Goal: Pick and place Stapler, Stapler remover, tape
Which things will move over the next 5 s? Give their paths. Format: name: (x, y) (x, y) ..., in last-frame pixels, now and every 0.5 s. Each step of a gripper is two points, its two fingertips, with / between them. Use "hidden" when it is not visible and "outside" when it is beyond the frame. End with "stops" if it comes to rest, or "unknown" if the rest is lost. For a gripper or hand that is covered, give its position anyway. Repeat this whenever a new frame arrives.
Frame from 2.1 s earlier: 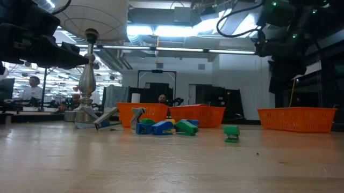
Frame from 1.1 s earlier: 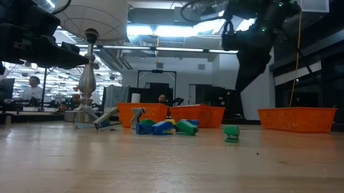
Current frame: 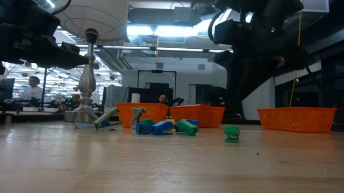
green stapler: (232, 133) (232, 133) (232, 133) (232, 133) (232, 133) (232, 133) (232, 133) (228, 133) (204, 116) (175, 93) hidden
robot's right gripper: (238, 102)/(229, 100) (224, 112)/(215, 109) (223, 113)/(215, 111) (226, 114)/(217, 111) (243, 119)/(228, 115) (247, 123)/(225, 117) (244, 136)/(220, 127) (234, 142)/(222, 138) (213, 129)/(206, 127) (169, 99)/(167, 97) (149, 82)/(150, 82)

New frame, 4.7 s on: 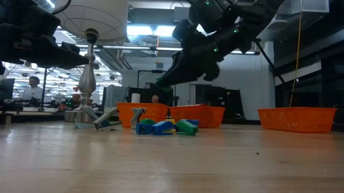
robot's left gripper: (88, 62)/(84, 62) (88, 63)/(84, 62) (88, 63)/(84, 62) (88, 63)/(84, 62) (88, 63)/(84, 62) (88, 63)/(84, 62) (88, 63)/(84, 62) (88, 63)/(84, 62) (88, 62)/(84, 61) (92, 45)/(88, 43) (92, 42)/(89, 38)
robot's right gripper: (159, 87)/(158, 86) (145, 86)/(146, 85) (144, 86)/(145, 85) (144, 81)/(145, 81) (178, 76)/(179, 76) (230, 79)/(230, 81) (250, 67)/(249, 69) (264, 78)/(262, 79) (259, 67)/(258, 69) (264, 49)/(260, 53) (273, 47)/(269, 51)

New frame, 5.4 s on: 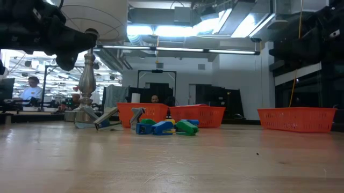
robot's left gripper: (95, 45)/(93, 41) (97, 50)/(95, 47) (107, 53)/(105, 51) (114, 62)/(111, 60) (107, 84)/(101, 81) (104, 85)/(98, 83) (131, 66)/(126, 65) (134, 72)/(129, 70) (158, 88)/(151, 91) (155, 102)/(152, 106) (136, 118)/(134, 123)

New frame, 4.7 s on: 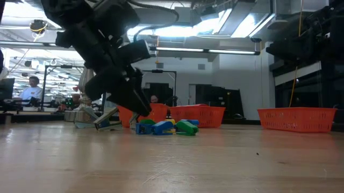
green stapler: (148, 125) (152, 125) (152, 125) (152, 125) (152, 125) hidden hidden hidden (162, 93) (158, 69) (145, 81)
grey staple remover: (136, 118) hidden hidden (111, 117) stops
beige staple remover: (107, 119) (102, 120) (95, 120) (89, 119) stops
robot's left gripper: (150, 111)/(147, 116) (124, 123)/(120, 128) (113, 122)/(108, 127) (137, 104)/(135, 106) (141, 109)/(144, 108) (149, 118)/(154, 119) (153, 125)/(158, 128) (151, 127)/(153, 128) (162, 92)/(164, 92) (159, 69)/(161, 69) (141, 85)/(144, 85)

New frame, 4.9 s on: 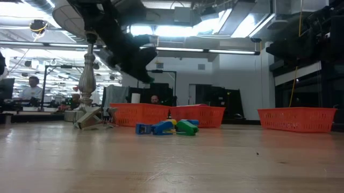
green stapler: (147, 79) (139, 89) (132, 98) hidden hidden hidden hidden hidden hidden hidden hidden
robot's left gripper: (145, 81)/(148, 82) (134, 91)/(136, 91) (132, 96)/(134, 97) (141, 99)/(144, 99) (141, 110)/(144, 110) (140, 109)/(145, 109) (160, 90)/(164, 91) (185, 71)/(186, 71) (187, 66)/(187, 64) (153, 92)/(147, 91) (148, 110)/(129, 116)

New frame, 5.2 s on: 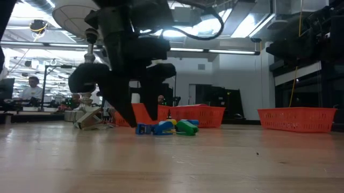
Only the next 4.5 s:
blue stapler: (144, 129) (144, 129) (140, 129) (138, 128) (146, 118) (166, 91) (170, 80) hidden hidden hidden
robot's left gripper: (153, 119)/(133, 125) (156, 122)/(136, 129) (150, 133)/(135, 138) (142, 136)/(137, 137) (150, 120)/(147, 122) (174, 89)/(173, 90) (177, 78)/(176, 79) (165, 89)/(165, 89) (151, 107)/(151, 108) (146, 110)/(146, 111)

